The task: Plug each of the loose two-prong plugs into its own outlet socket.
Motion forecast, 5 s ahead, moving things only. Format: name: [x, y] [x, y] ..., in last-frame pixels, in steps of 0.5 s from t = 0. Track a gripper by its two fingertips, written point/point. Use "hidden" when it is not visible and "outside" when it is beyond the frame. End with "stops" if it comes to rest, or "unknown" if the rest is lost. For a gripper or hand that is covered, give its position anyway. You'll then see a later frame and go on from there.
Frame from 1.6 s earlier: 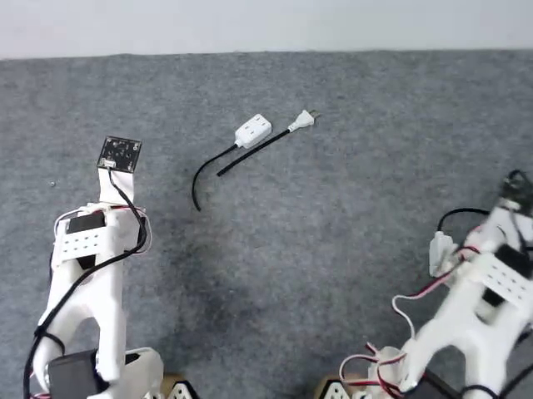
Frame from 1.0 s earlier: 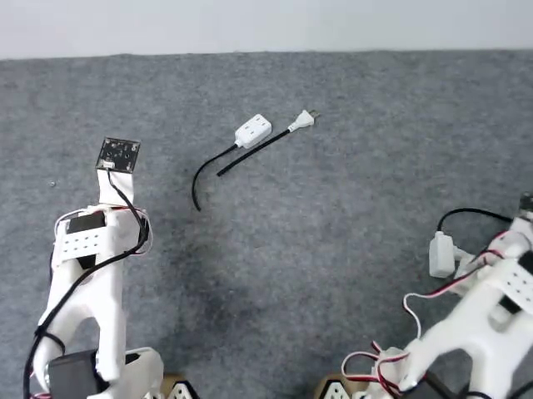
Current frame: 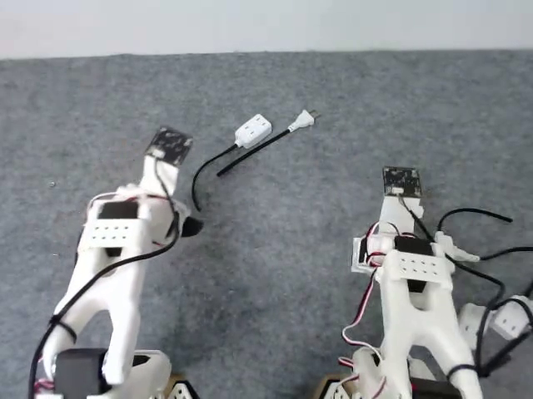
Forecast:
white outlet socket with black cord: [240, 144] [240, 144] [241, 142] [240, 140] [230, 152] [227, 179] [239, 219] [269, 256] [281, 270] stops
white two-prong plug with black cord: [276, 138] [276, 138] [275, 138] [267, 140] [251, 150] [246, 172] [256, 204] stops
left gripper: [154, 216]/[203, 225] [175, 184]/[215, 200] [196, 163]/[220, 178] [204, 160]/[211, 166] [195, 177]/[202, 181] [199, 219]/[207, 223] [219, 281]/[227, 284] [229, 299]/[260, 316] [239, 284]/[283, 311] [260, 253]/[302, 282] [274, 247]/[307, 274]

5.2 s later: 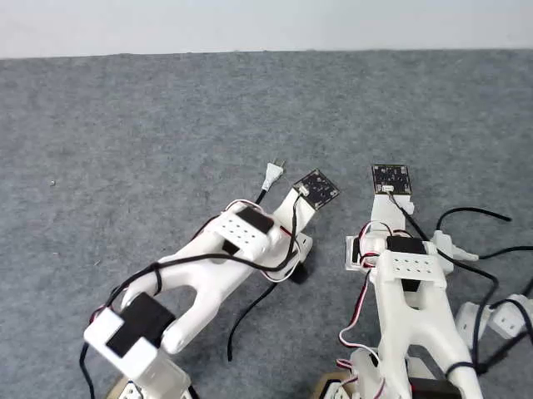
white outlet socket with black cord: [281, 270] [275, 260] [262, 268] [236, 274] stops
left gripper: [276, 249]/[305, 277] [274, 244]/[296, 258] [256, 248]/[280, 256] [227, 256]/[251, 258] [223, 265]/[260, 270] [211, 264]/[256, 265] [181, 252]/[220, 248] [156, 249]/[183, 250] [152, 248]/[177, 249] stops
right gripper: [365, 258]/[388, 258] [365, 258]/[388, 258] [365, 258]/[388, 258] [365, 258]/[388, 258] [365, 258]/[388, 258] [364, 260]/[388, 260] [341, 245]/[367, 244] [296, 212]/[325, 209] [270, 190]/[298, 187] [259, 180]/[285, 179] [260, 176]/[279, 180]

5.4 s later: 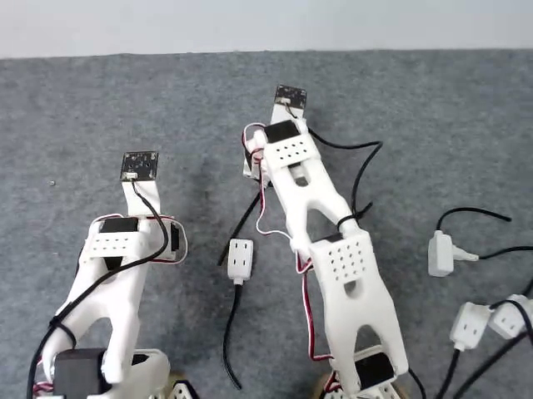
white two-prong plug with black cord: [253, 204] [238, 199] [247, 199] [300, 254] [304, 278] [302, 276] stops
right gripper: [262, 173]/[277, 179] [246, 158]/[261, 161] [250, 160]/[266, 162] [297, 218]/[313, 217] [301, 241]/[316, 239] [298, 238]/[319, 237] [295, 254]/[317, 251] [293, 274]/[314, 269] [292, 291]/[311, 285] [295, 296]/[309, 292] [300, 294]/[310, 290]

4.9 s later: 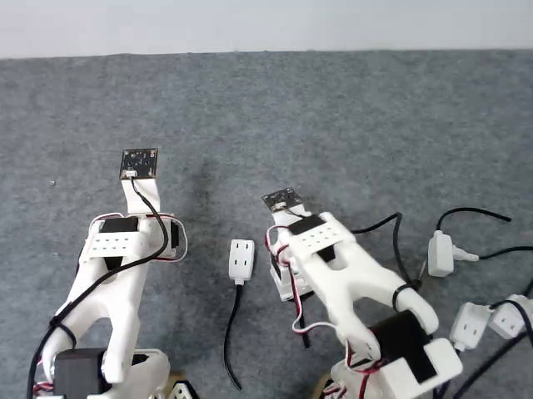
white two-prong plug with black cord: [293, 276] [321, 270] [327, 243] [333, 217] [337, 211] [335, 274] [335, 270] [336, 249] [336, 227] [353, 195] hidden
right gripper: [295, 298]/[305, 294] [321, 278]/[332, 274] [321, 247]/[336, 242] [321, 217]/[339, 210] [321, 198]/[345, 189] [324, 222]/[355, 212] [318, 237]/[342, 227] [316, 217]/[337, 208] [313, 196]/[331, 188] [328, 170]/[345, 162] [316, 162]/[338, 152]

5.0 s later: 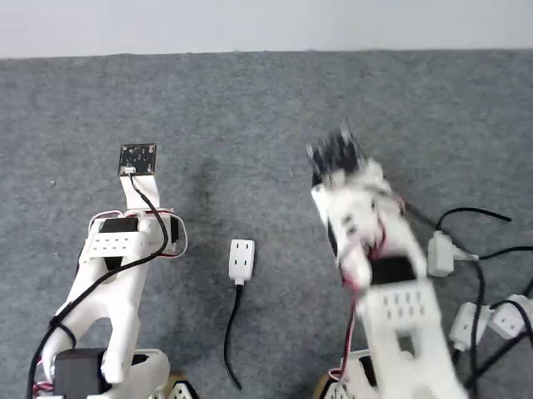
white two-prong plug with black cord: hidden [337, 229] hidden [331, 301] [331, 301] [331, 301] [331, 301] [331, 299] [331, 298] [330, 290] [327, 270]
right gripper: [316, 162]/[338, 152] [311, 204]/[335, 191] [315, 224]/[347, 208] [314, 239]/[349, 217] [308, 254]/[343, 234] [302, 270]/[335, 258] [296, 287]/[328, 283] [296, 297]/[328, 290] [302, 310]/[329, 301] [312, 314]/[331, 303] [312, 294]/[333, 285]

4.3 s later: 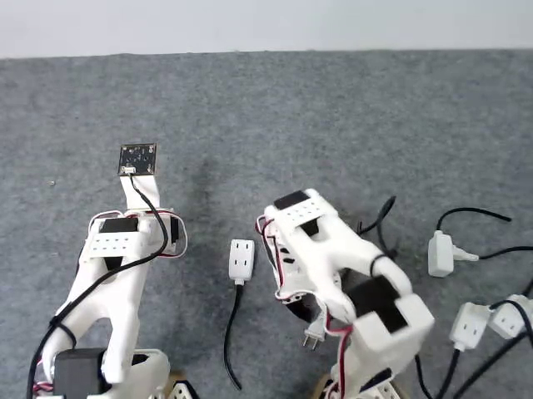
white two-prong plug with black cord: [331, 298] [328, 278] [325, 258] [323, 244] [323, 240] [322, 232] [290, 209] [238, 195] [222, 202] hidden hidden
left gripper: [150, 239]/[175, 240] [150, 239]/[175, 240] [150, 239]/[175, 240] [150, 239]/[175, 240] [150, 239]/[175, 240] [153, 241]/[178, 242] [160, 242]/[182, 247] [167, 246]/[186, 256] [175, 258]/[192, 270] [183, 278]/[199, 292] [175, 269]/[192, 280]
right gripper: [311, 322]/[331, 310] [312, 302]/[332, 292] [313, 282]/[334, 274] [313, 269]/[334, 263] [315, 267]/[333, 263] [315, 259]/[332, 256] [289, 243]/[306, 238] [246, 239]/[262, 232] [233, 246]/[249, 237] [234, 248]/[250, 239] [245, 241]/[262, 235]

